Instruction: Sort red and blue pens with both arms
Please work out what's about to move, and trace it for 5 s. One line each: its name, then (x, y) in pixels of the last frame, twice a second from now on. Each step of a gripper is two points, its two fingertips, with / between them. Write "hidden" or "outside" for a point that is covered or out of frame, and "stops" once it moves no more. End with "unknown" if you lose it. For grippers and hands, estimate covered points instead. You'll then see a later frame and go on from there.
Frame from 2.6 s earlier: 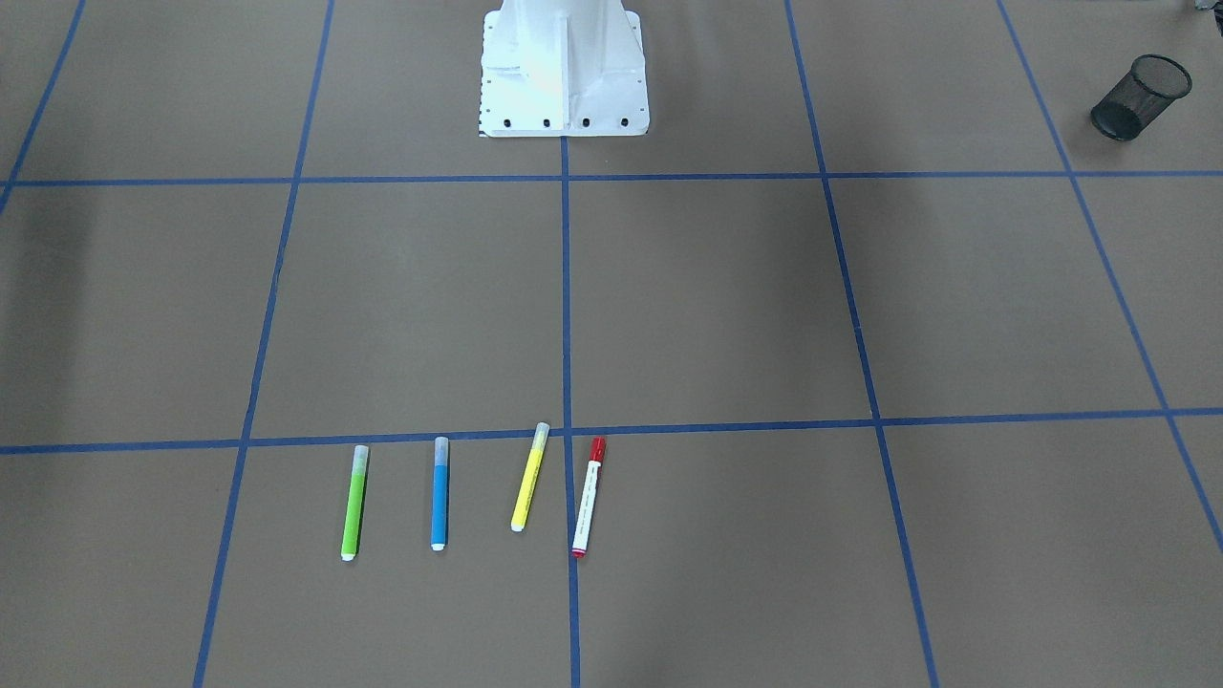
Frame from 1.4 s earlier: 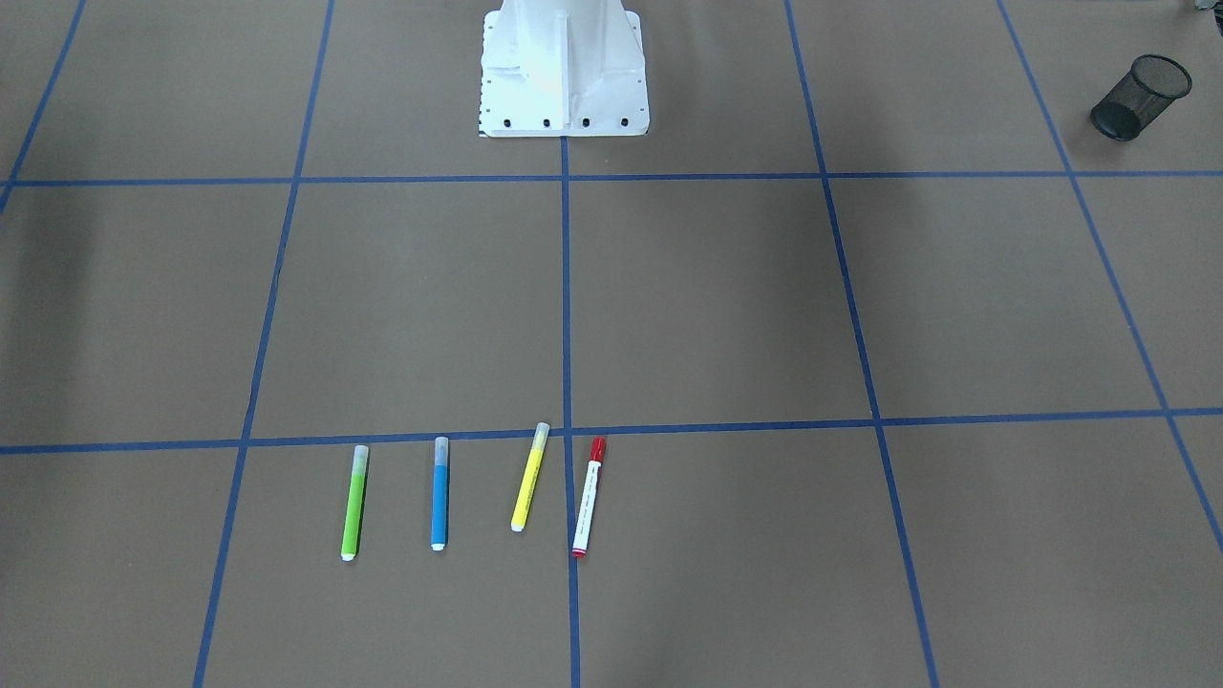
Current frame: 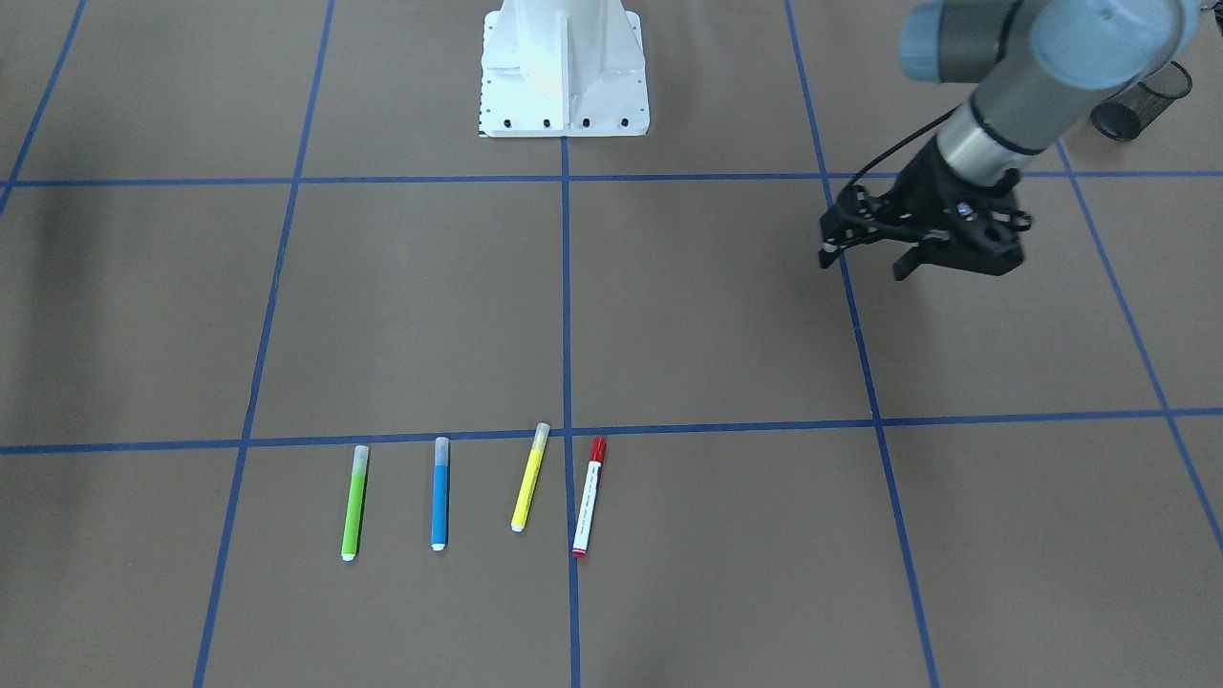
robot's left gripper: (889, 277)/(820, 264) (720, 368)/(654, 355) (654, 429)/(599, 410) (619, 445)/(571, 428) (614, 458)/(572, 444) (610, 459)/(583, 450) (600, 456)/(589, 453) (590, 455)/(589, 455) (605, 450)/(600, 448) (618, 448)/(568, 434) (613, 461)/(568, 448)

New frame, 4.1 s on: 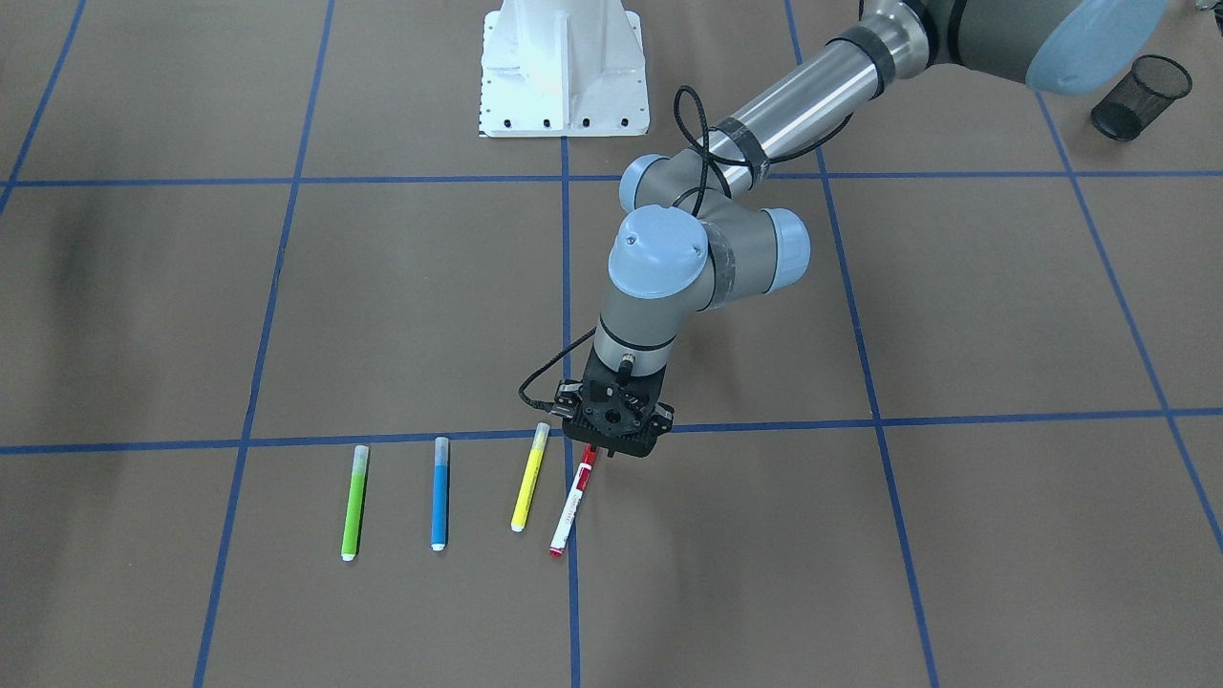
red and white marker: (573, 501) (573, 501) (573, 501) (571, 501) (592, 498) (755, 470) (918, 442) (1009, 426) hidden hidden hidden
robot's left gripper: (607, 448)/(596, 445) (616, 450)/(566, 435) (612, 462)/(569, 450) (592, 455)/(577, 451) (580, 459)/(566, 455) (672, 436)/(658, 432) (868, 395)/(854, 393) (1111, 366)/(1095, 365) outside/(1216, 318) outside outside
robot's right gripper: outside outside outside outside outside (0, 316)/outside (23, 338)/outside (75, 362)/outside (207, 385)/(128, 394) (334, 419)/(258, 423) (407, 450)/(335, 453)

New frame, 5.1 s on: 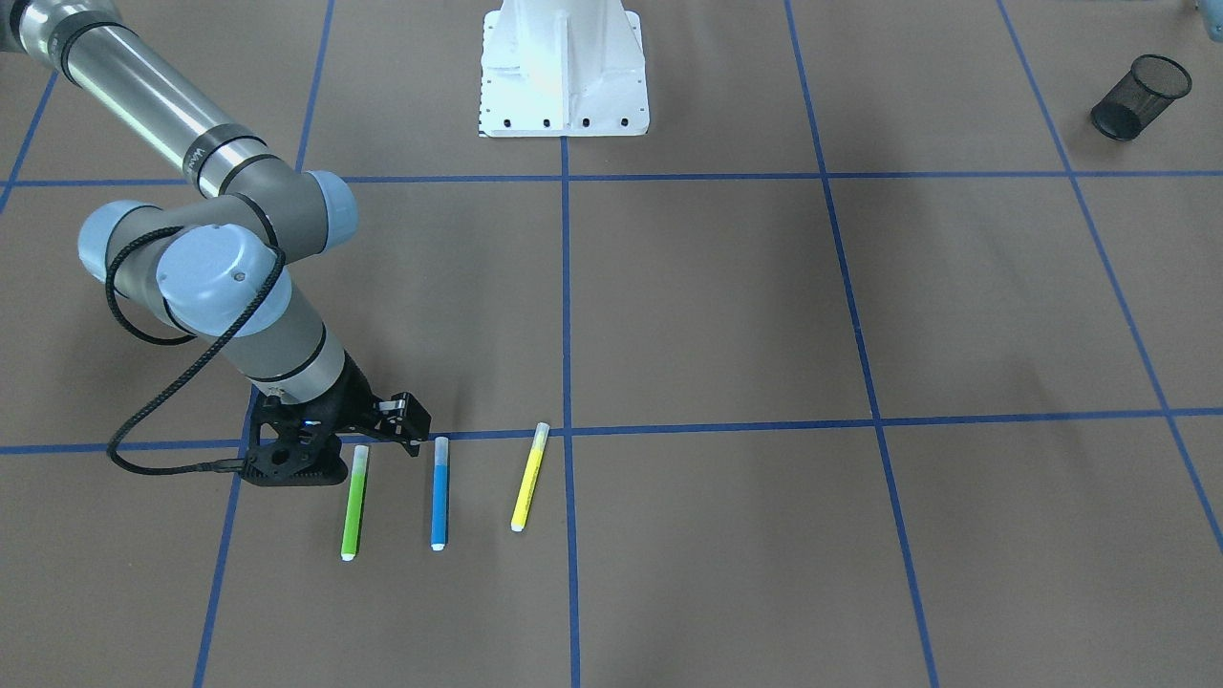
red and white marker: hidden hidden hidden hidden hidden hidden hidden hidden (1217, 59) (1195, 44) (1175, 51)
blue pen: (440, 493) (440, 493) (440, 493) (440, 493) (436, 493) (416, 491) (396, 490) (338, 447) (265, 388) (183, 334) hidden
robot's left gripper: outside outside outside/(1220, 137) outside outside outside outside outside outside/(1218, 26) outside/(1199, 1) outside
robot's right gripper: (413, 451)/(342, 453) (441, 449)/(376, 453) (458, 450)/(401, 453) (473, 457)/(420, 460) (460, 459)/(423, 460) (444, 459)/(431, 459) (430, 452)/(416, 452) (347, 399)/(334, 399) (288, 343)/(275, 343) (205, 292)/(194, 292) (162, 263)/(151, 263)

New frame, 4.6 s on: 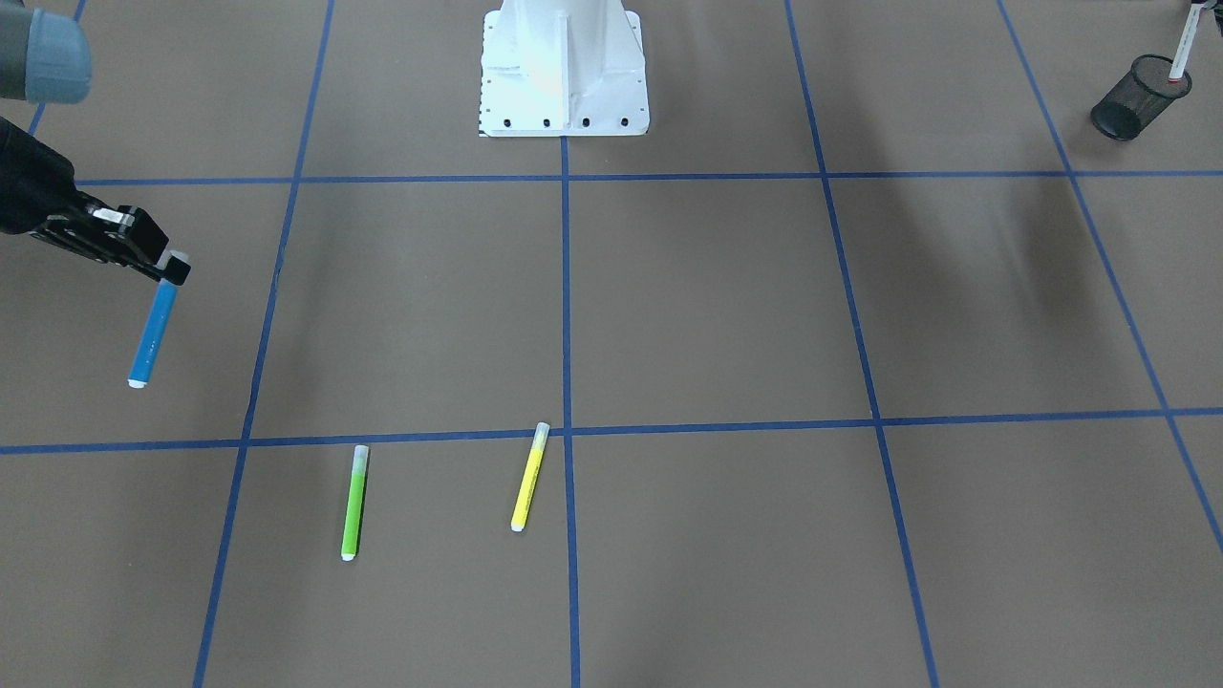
red and white marker: (1187, 38) (1171, 56) (1155, 75) (1143, 88) stops
robot's left gripper: outside outside outside/(1180, 8) outside/(1209, 68) outside outside outside outside/(1208, 256) outside/(1205, 252) outside/(1197, 247) outside/(1195, 239)
robot's right gripper: (185, 278)/(174, 278) (152, 261)/(142, 261) (92, 255)/(82, 254) outside outside outside outside outside outside outside outside

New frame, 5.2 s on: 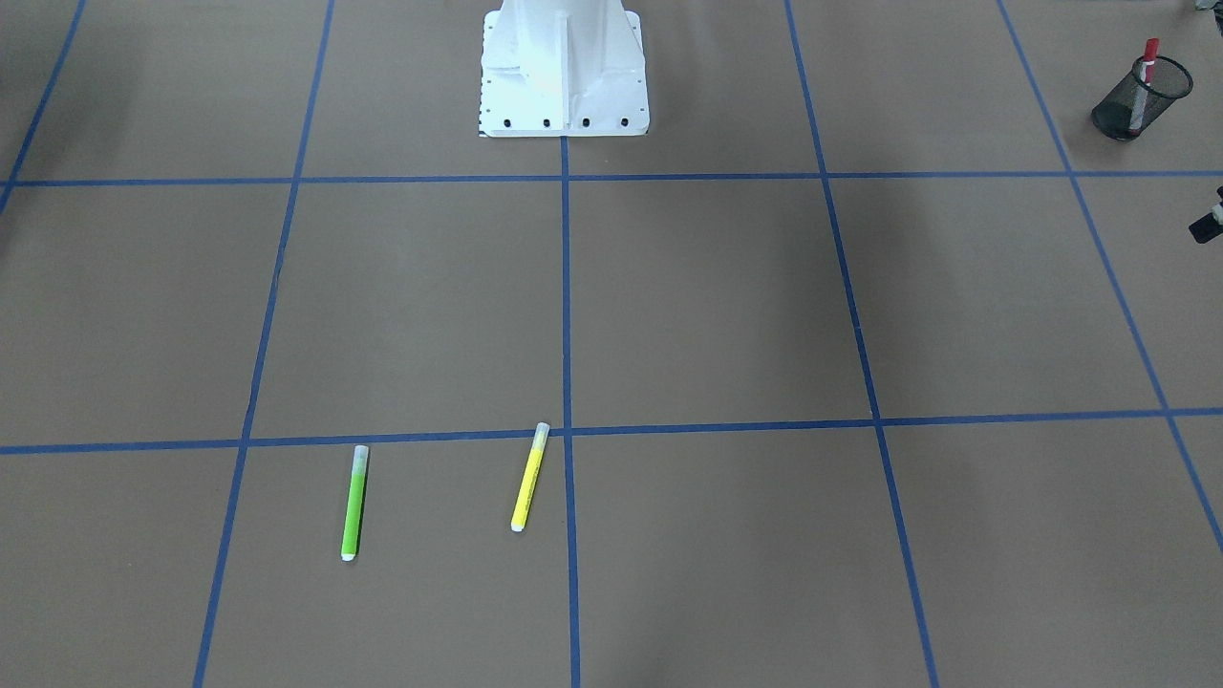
robot's left gripper: outside/(1195, 239) outside/(1196, 240) outside/(1197, 236) outside/(1206, 226) outside outside outside outside outside stops

